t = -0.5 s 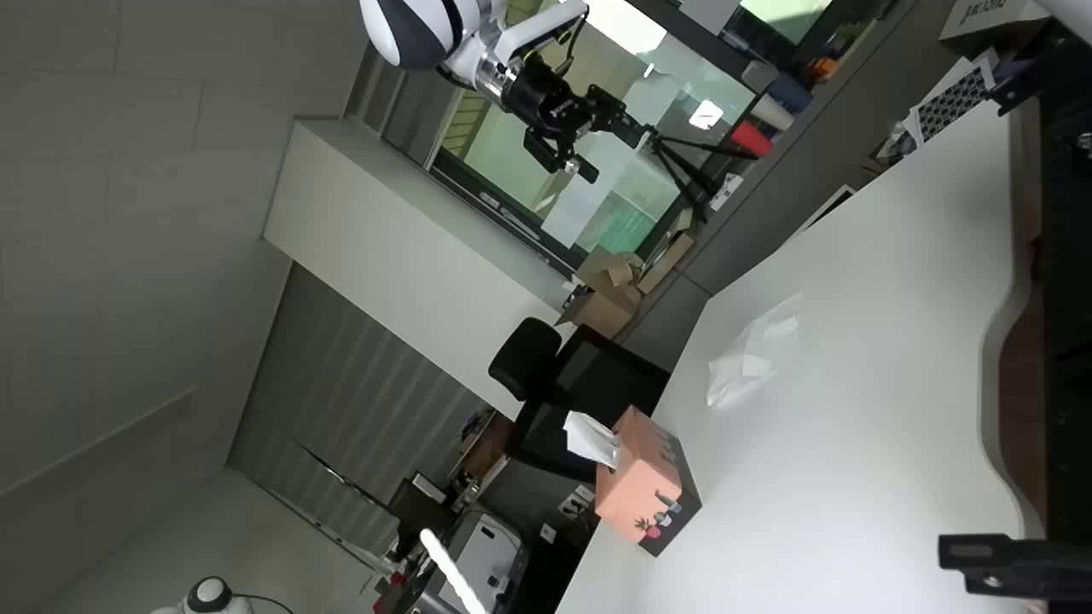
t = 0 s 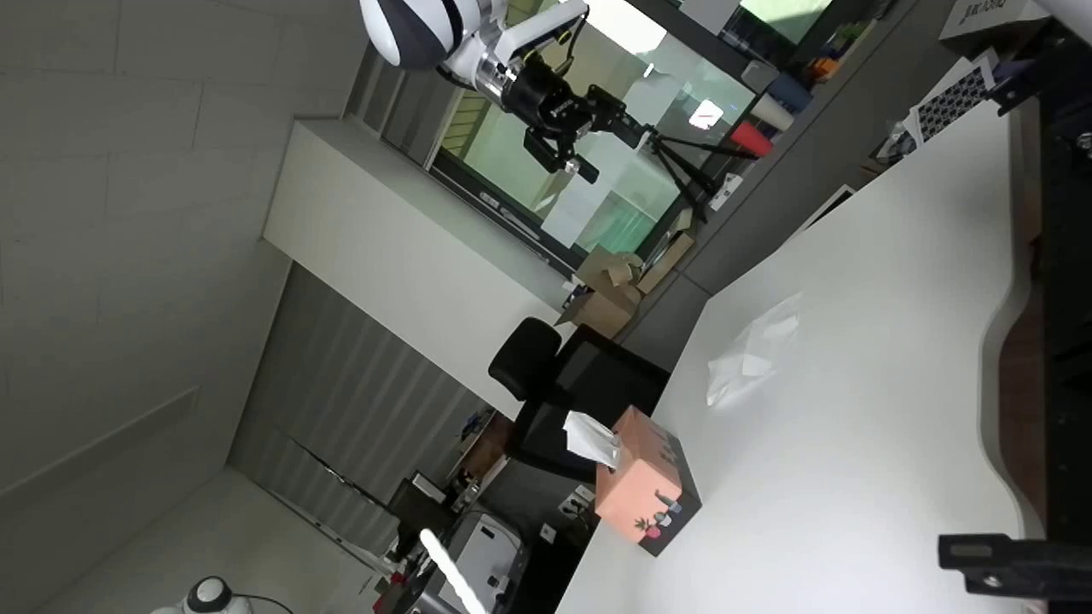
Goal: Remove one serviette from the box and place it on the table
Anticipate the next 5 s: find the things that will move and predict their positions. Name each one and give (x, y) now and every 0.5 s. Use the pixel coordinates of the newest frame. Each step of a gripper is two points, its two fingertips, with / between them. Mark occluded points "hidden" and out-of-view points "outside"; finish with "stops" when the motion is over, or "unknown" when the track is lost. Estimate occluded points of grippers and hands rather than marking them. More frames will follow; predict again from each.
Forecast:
white paper serviette: (594, 440) (594, 440) (594, 440) (594, 440) (594, 440) (594, 440) (594, 440) (594, 440) (599, 437) (595, 429) (580, 389)
black robot gripper: (594, 177)/(636, 142) (584, 226)/(623, 191) (575, 274)/(609, 240) (564, 319)/(596, 284) (560, 333)/(592, 297) (557, 358)/(590, 320) (555, 409)/(586, 369) (571, 444)/(595, 406) (580, 425)/(592, 409) (569, 402)/(574, 397) (543, 352)/(548, 347)

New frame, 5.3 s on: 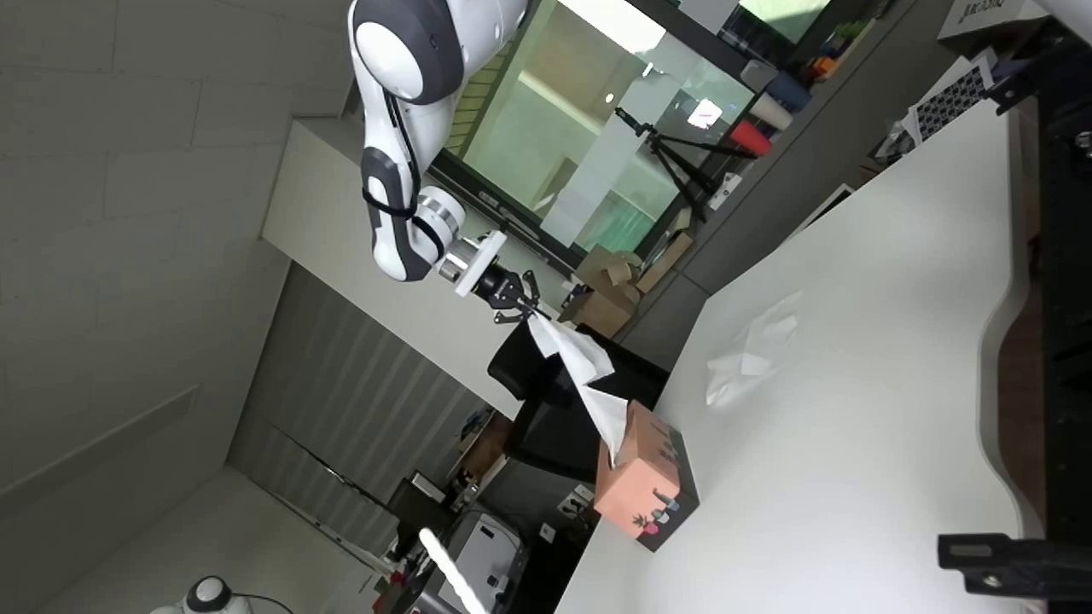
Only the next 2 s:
white paper serviette: (570, 350) (648, 300) (718, 273) (726, 303) (734, 334)
black robot gripper: (529, 312)/(534, 307) (606, 279)/(608, 273) (669, 273)/(669, 268) (679, 310)/(679, 300) (689, 347)/(689, 332)

